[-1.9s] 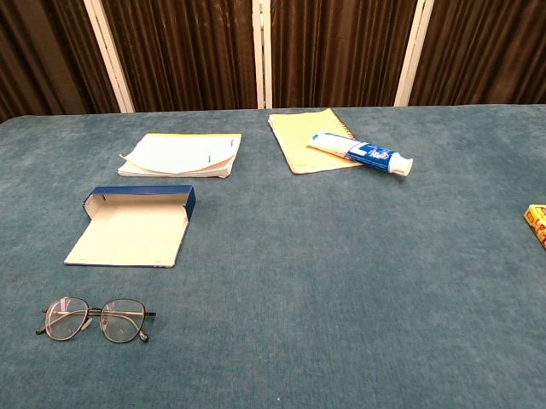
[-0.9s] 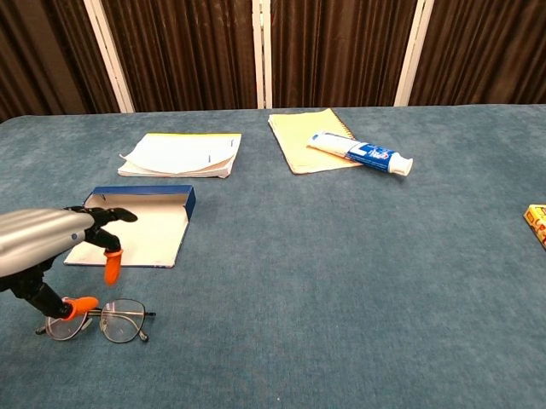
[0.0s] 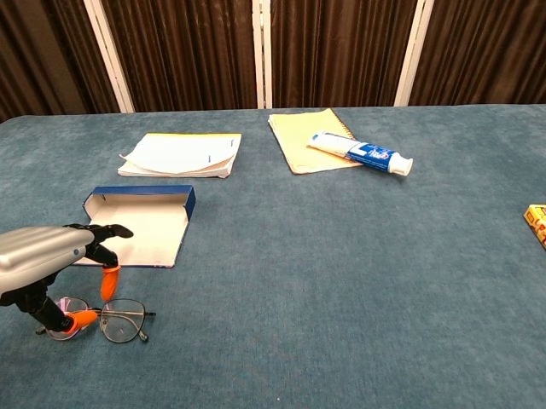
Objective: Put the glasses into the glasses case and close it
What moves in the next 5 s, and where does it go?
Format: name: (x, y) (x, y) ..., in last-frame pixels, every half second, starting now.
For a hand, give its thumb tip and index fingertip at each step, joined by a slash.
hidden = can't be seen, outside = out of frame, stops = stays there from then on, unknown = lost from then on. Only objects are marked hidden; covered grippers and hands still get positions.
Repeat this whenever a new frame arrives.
wire-frame glasses: (96, 320) (96, 319) (94, 310) (112, 265) (141, 219) (141, 209) (141, 212) (143, 213) (146, 209) (148, 205) (148, 205)
robot hand: (96, 314)/(106, 299) (94, 314)/(103, 304) (94, 306)/(99, 300) (109, 260)/(112, 256) (136, 215)/(139, 211) (137, 203)/(144, 196) (135, 206)/(153, 168) (136, 210)/(161, 151) (141, 207)/(165, 149) (142, 202)/(166, 143) (125, 232)/(159, 164)

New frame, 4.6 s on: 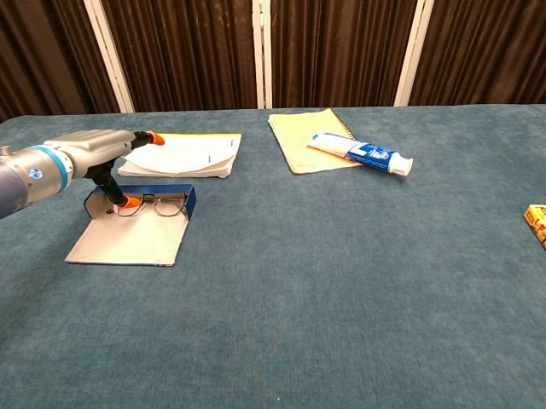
wire-frame glasses: (148, 205) (148, 205) (148, 205) (148, 205) (149, 205) (150, 203) (153, 197) (153, 197) (142, 218) (117, 238) hidden
blue glasses case: (134, 224) (134, 224) (134, 224) (134, 224) (134, 224) (135, 220) (143, 208) (146, 205) (134, 219) (111, 237) (120, 236)
robot hand: (140, 202)/(164, 143) (120, 243)/(157, 171) (117, 264)/(158, 181) (119, 269)/(160, 187) (121, 269)/(160, 191) (121, 263)/(158, 195) (124, 237)/(156, 193) (129, 227)/(144, 212) (114, 225)/(120, 220) (81, 233)/(88, 229) (112, 226)/(124, 212)

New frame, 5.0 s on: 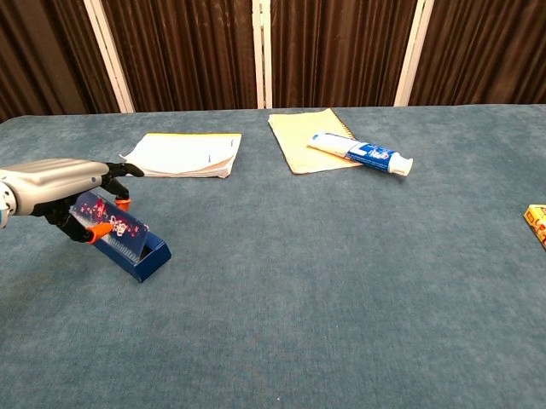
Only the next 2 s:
robot hand: (112, 226)/(121, 216) (115, 235)/(157, 154) (114, 247)/(149, 190) (113, 256)/(143, 219) (110, 256)/(142, 217)

